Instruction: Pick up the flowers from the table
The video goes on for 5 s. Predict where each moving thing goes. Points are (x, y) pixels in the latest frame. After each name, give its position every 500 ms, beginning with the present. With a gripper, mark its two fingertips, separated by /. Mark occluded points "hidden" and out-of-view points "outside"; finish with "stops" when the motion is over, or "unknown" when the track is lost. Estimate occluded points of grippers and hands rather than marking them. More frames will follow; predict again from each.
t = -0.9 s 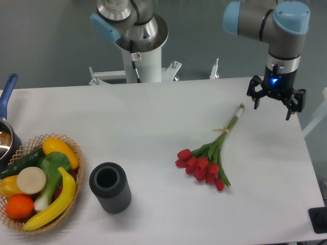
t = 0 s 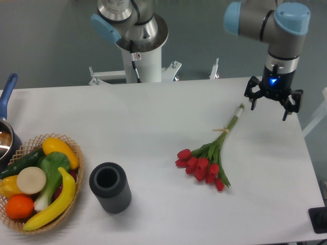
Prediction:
bunch of red tulips: (211, 152) (211, 152) (211, 152) (211, 152) (211, 152) (211, 152) (211, 152) (211, 152) (212, 152) (215, 149) (210, 137)
gripper: (283, 118)/(254, 109) (267, 124)/(239, 115) (242, 134)/(217, 123) (234, 142)/(211, 129) (233, 146)/(211, 133) (231, 147)/(209, 134) (227, 148)/(212, 139) (222, 148)/(213, 142) (221, 147)/(214, 143) (228, 142)/(221, 138) (232, 135)/(223, 132)

